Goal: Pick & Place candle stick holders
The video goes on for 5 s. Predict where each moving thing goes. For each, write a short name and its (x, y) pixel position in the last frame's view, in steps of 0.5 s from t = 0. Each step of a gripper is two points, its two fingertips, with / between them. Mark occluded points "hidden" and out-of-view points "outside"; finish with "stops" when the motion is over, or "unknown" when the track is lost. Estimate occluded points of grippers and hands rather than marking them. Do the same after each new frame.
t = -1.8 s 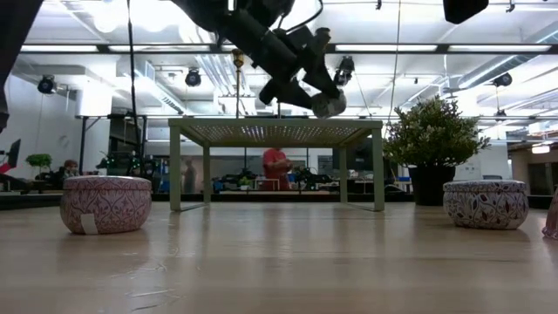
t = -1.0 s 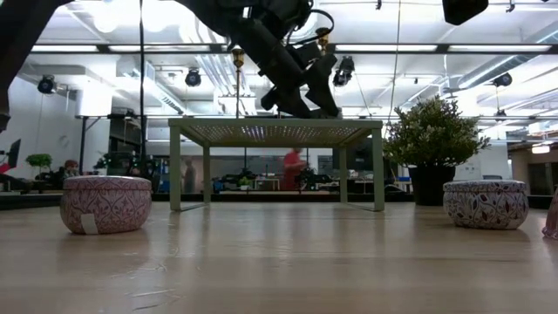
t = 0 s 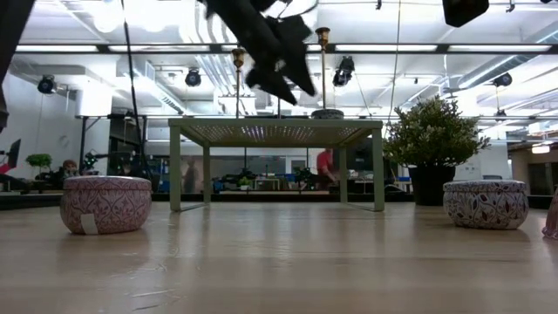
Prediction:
pink patterned round tin: (106, 205) (106, 205) (106, 205) (106, 205) (106, 205) (122, 201) (147, 194) (211, 137) (256, 102) (280, 90) (282, 101)
robot's left gripper: (296, 101)/(313, 93) (218, 113)/(206, 102) (134, 173)/(110, 168) (117, 185)/(82, 168) (117, 214)/(78, 210) (121, 213)/(85, 210) (152, 207)/(123, 202) (208, 162)/(187, 146) (267, 92)/(266, 76) (263, 104)/(277, 97) (268, 123)/(282, 118)

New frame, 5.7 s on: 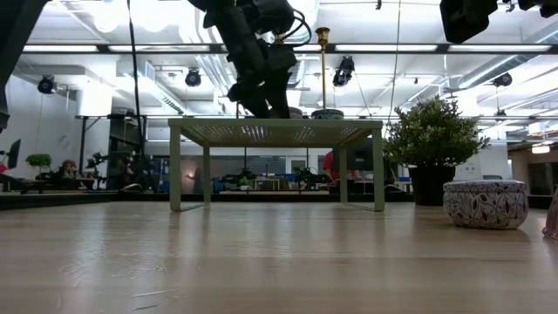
robot's left gripper: (272, 124)/(286, 119) (271, 124)/(285, 118) (268, 109)/(283, 102) (323, 47)/(329, 28) (381, 62)/(392, 40) (439, 129)/(465, 125) (468, 172)/(502, 176) (469, 175)/(508, 179) (458, 186)/(498, 189) (459, 188)/(499, 189) (461, 199)/(502, 204)

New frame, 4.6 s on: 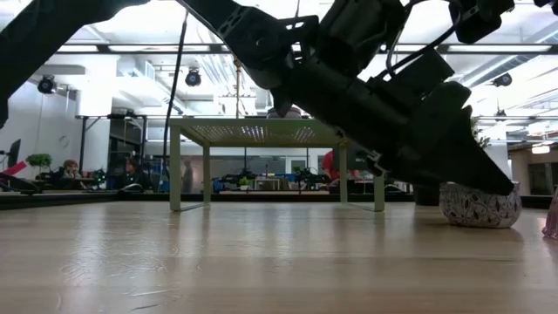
dark floral patterned round tin: (480, 204) (481, 204) (483, 204) (482, 205) (470, 204) (439, 174) (359, 92) (276, 75) (242, 99) (243, 115) (244, 117)
robot's left gripper: (462, 187)/(504, 187) (460, 208)/(501, 216) (471, 194)/(513, 199) (474, 195)/(511, 197) (464, 198)/(495, 198) (443, 171)/(458, 160) (377, 87)/(377, 68) (275, 72)/(280, 60) (233, 102)/(250, 100) (241, 120)/(259, 118) (241, 119)/(259, 119)

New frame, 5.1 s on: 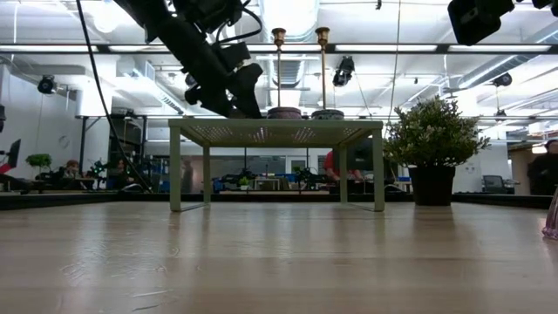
robot's left gripper: (241, 119)/(259, 119) (238, 122)/(261, 120) (243, 100)/(264, 94) (245, 72)/(263, 60) (243, 49)/(246, 42) (246, 23)/(246, 23) (193, 28)/(193, 28) (159, 33)/(158, 32) (133, 41)/(131, 40) (119, 75)/(118, 74) (120, 78)/(119, 77)
robot's right gripper: outside outside outside outside outside outside outside outside outside/(449, 5) outside/(446, 6) outside/(437, 9)

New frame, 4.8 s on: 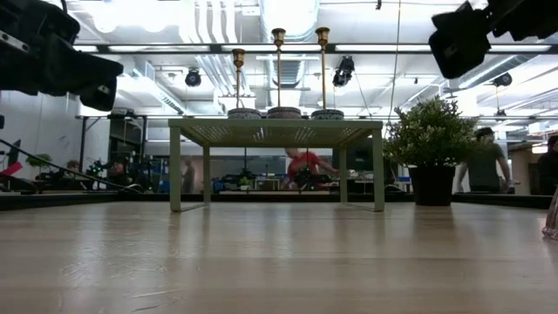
pink glass candlestick holder: (556, 205) (556, 205) (556, 205) (556, 205) (556, 205) (556, 205) (556, 205) (556, 205) (555, 190) (532, 163) (427, 104)
robot's right gripper: outside/(437, 20) outside/(437, 8) outside/(436, 8) outside/(437, 11) outside outside outside outside outside outside (442, 53)/(440, 53)

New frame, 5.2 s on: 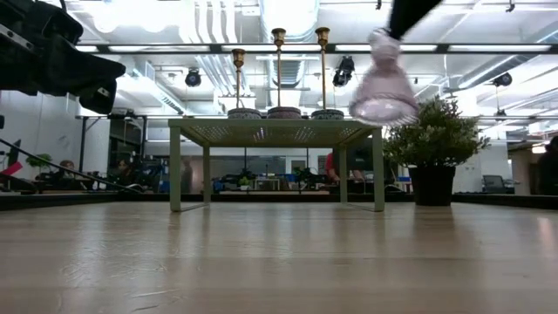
pink glass candlestick holder: (385, 80) (346, 72) (342, 87) (338, 93) (336, 98) stops
robot's right gripper: (398, 36)/(397, 37) (355, 35)/(355, 35) (350, 58)/(350, 58) (346, 64)/(345, 64) (342, 73)/(342, 73) (341, 73)/(341, 72) (340, 73)/(340, 72) (338, 67)/(335, 64) (334, 40)/(331, 38) (352, 14)/(352, 14) outside

